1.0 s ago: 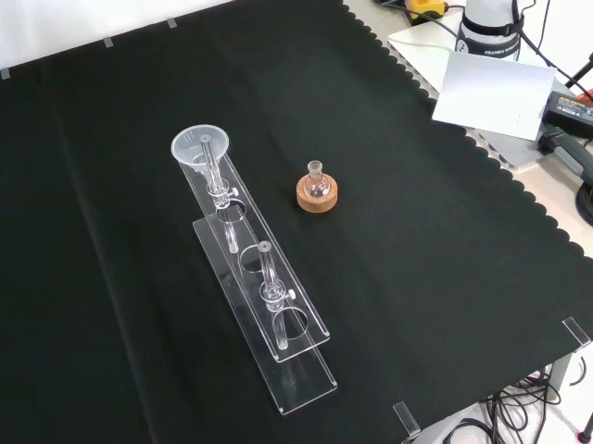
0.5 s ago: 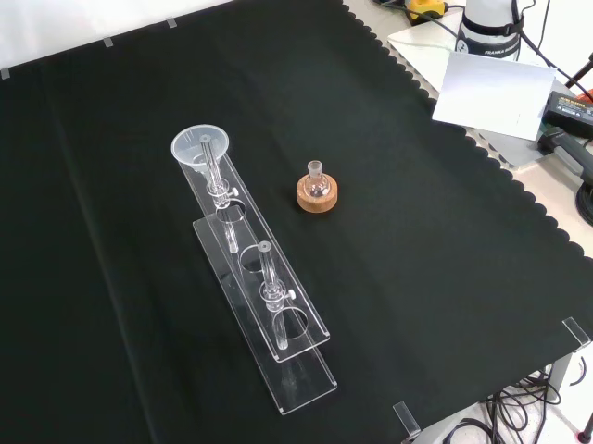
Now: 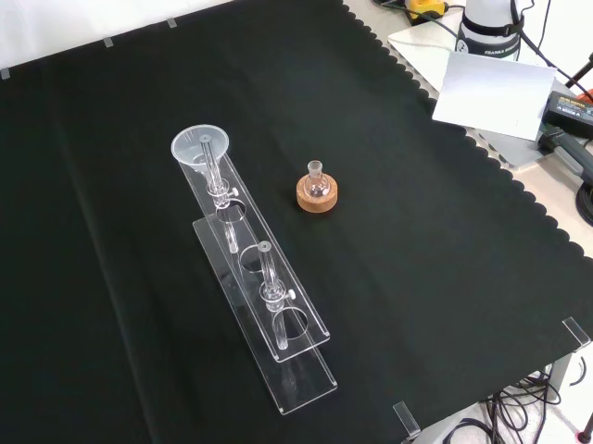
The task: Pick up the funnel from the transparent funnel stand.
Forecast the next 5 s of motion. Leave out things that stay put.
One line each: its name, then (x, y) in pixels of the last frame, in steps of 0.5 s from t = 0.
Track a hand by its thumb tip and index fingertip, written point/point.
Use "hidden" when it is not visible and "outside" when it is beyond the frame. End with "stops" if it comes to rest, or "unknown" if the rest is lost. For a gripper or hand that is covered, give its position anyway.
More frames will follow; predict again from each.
five-fingered robot hand: outside outside (258, 14)/(193, 1) (247, 47)/(176, 32) (245, 94)/(159, 74) (246, 121)/(148, 111) (254, 142)/(158, 148) (258, 154)/(165, 168) (253, 155)/(160, 169) (247, 158)/(157, 170) (243, 161)/(159, 174)

